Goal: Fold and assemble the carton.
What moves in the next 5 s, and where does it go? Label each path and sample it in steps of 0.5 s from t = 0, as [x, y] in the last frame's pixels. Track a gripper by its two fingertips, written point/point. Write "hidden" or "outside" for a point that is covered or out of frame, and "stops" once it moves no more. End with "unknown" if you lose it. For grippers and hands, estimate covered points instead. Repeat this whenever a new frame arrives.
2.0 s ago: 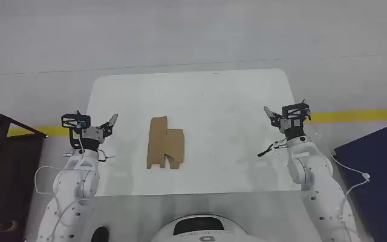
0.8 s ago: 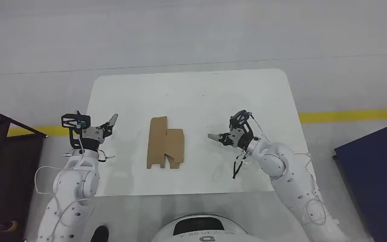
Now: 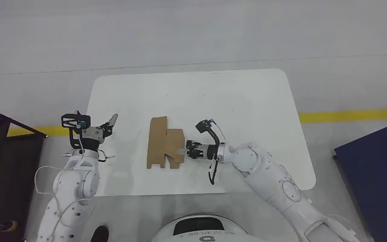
flat brown cardboard carton: [164, 143] [165, 143] [160, 142] [157, 143] [157, 143] [157, 143] [157, 143] [157, 143] [160, 143] [165, 144] [167, 145]
left gripper: [117, 114]/[77, 111] [117, 114]/[77, 111] [117, 114]/[77, 111] [117, 114]/[77, 111] [117, 114]/[77, 111] [125, 127]/[95, 119] [157, 139]/[131, 126] [159, 145]/[137, 132] [162, 145]/[141, 133] [167, 145]/[147, 134] [169, 145]/[151, 134]
right gripper: [177, 151]/[187, 147] [175, 151]/[186, 149] [174, 150]/[180, 149] [181, 146]/[183, 143] [175, 149]/[189, 134] [174, 151]/[194, 132] [174, 151]/[194, 132] [172, 152]/[193, 134] [169, 151]/[191, 136] [172, 151]/[194, 139] [174, 152]/[191, 145]

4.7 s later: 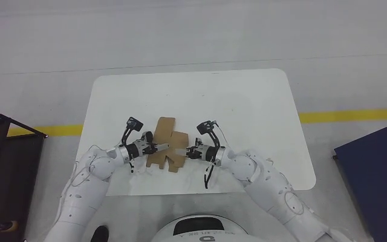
flat brown cardboard carton: [167, 145] [167, 145] [168, 144] [167, 144] [175, 133] [191, 116] [204, 102] [209, 99] [222, 94] [223, 91] [222, 89]
left gripper: [169, 145]/[150, 134] [170, 146]/[151, 134] [170, 145]/[152, 134] [169, 144]/[152, 133] [163, 140]/[150, 129] [154, 133]/[146, 123] [147, 126]/[144, 117] [146, 120]/[146, 111] stops
right gripper: [175, 151]/[196, 141] [173, 153]/[188, 148] [173, 150]/[184, 148] [175, 147]/[183, 146] [187, 138]/[193, 138] [207, 124]/[211, 125] [223, 112]/[227, 114] [230, 106]/[232, 111] [234, 116]/[236, 114] [236, 112]/[241, 108] [240, 106]/[245, 104]

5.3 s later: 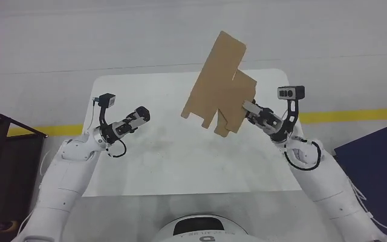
flat brown cardboard carton: [221, 85] [216, 93] [231, 82] [230, 84] [213, 105] [210, 107] [198, 115] [191, 124] [192, 124] [193, 124] [192, 119]
left gripper: [146, 120]/[146, 111] [146, 120]/[146, 111] [146, 120]/[146, 111] [150, 122]/[148, 111] [166, 132]/[158, 107] [166, 133]/[159, 99] [164, 134]/[160, 103] [171, 138]/[168, 110] [178, 133]/[175, 114] [186, 131]/[181, 119] [189, 117]/[184, 116]
right gripper: [244, 103]/[246, 105] [237, 116]/[240, 116] [247, 100]/[252, 98] [245, 98]/[251, 95] [230, 113]/[234, 110] [226, 115]/[230, 112] [215, 126]/[218, 122] [209, 131]/[212, 128] [210, 131]/[213, 128] [211, 131]/[213, 128] [216, 128]/[217, 119]

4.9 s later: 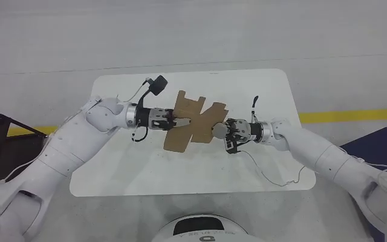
flat brown cardboard carton: [193, 121] [188, 110] [184, 103] [182, 97] [183, 94] [185, 93] [188, 92] [193, 90] [208, 88] [202, 116] [193, 143]
left gripper: [190, 121]/[186, 119] [183, 103]/[180, 105] [178, 96]/[175, 98] [175, 90]/[173, 93] [176, 86]/[174, 90] [179, 85]/[176, 89] [181, 86]/[178, 90] [175, 85]/[175, 91] [146, 73]/[158, 90] [140, 70]/[155, 90] [142, 74]/[156, 93]
right gripper: [212, 130]/[214, 127] [230, 122]/[230, 88] [228, 121]/[237, 83] [234, 101]/[233, 88] [230, 81]/[215, 104] [208, 96]/[204, 108] [201, 101]/[200, 108] [205, 99]/[205, 105] [220, 96]/[220, 102] [220, 119]/[221, 124] [218, 141]/[220, 146]

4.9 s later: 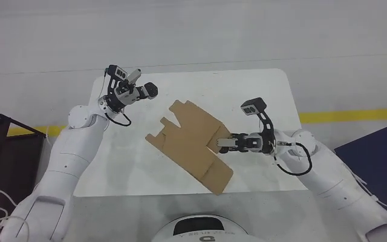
flat brown cardboard carton: [192, 143] [196, 139] [200, 135] [202, 132] [202, 133] [203, 130] [204, 127] [203, 126] [206, 125] [206, 121] [205, 120]
left gripper: [140, 70]/[155, 90] [152, 89]/[161, 103] [163, 109]/[167, 117] [173, 124]/[172, 127] [175, 125]/[173, 129] [175, 125]/[174, 130] [175, 126]/[174, 132] [177, 120]/[175, 127] [179, 114]/[177, 121] [180, 111]/[180, 114] [181, 109]/[181, 107]
right gripper: [218, 142]/[220, 147] [219, 137]/[221, 142] [221, 132]/[223, 137] [222, 128]/[224, 133] [221, 129]/[224, 135] [223, 127]/[225, 133] [224, 125]/[227, 131] [224, 126]/[226, 132] [224, 128]/[226, 134] [220, 129]/[222, 135] [218, 131]/[220, 137]

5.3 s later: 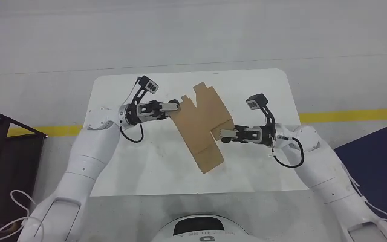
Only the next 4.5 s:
flat brown cardboard carton: [202, 125] [203, 123] [201, 128] [203, 131] [204, 131] [202, 135] [200, 138] [198, 141] [198, 139] [197, 137]
left gripper: [178, 106]/[177, 105] [180, 110]/[178, 107] [175, 111]/[175, 116] [176, 114]/[176, 115] [179, 117]/[178, 123] [179, 121]/[178, 127] [179, 127]/[177, 132] [180, 133]/[177, 136] [179, 131]/[176, 134] [179, 129]/[176, 132]
right gripper: [220, 132]/[223, 139] [220, 132]/[223, 139] [218, 135]/[221, 141] [221, 136]/[223, 142] [221, 137]/[223, 143] [219, 141]/[221, 147] [218, 143]/[221, 148] [216, 144]/[220, 149] [217, 140]/[220, 147] [218, 136]/[220, 144]

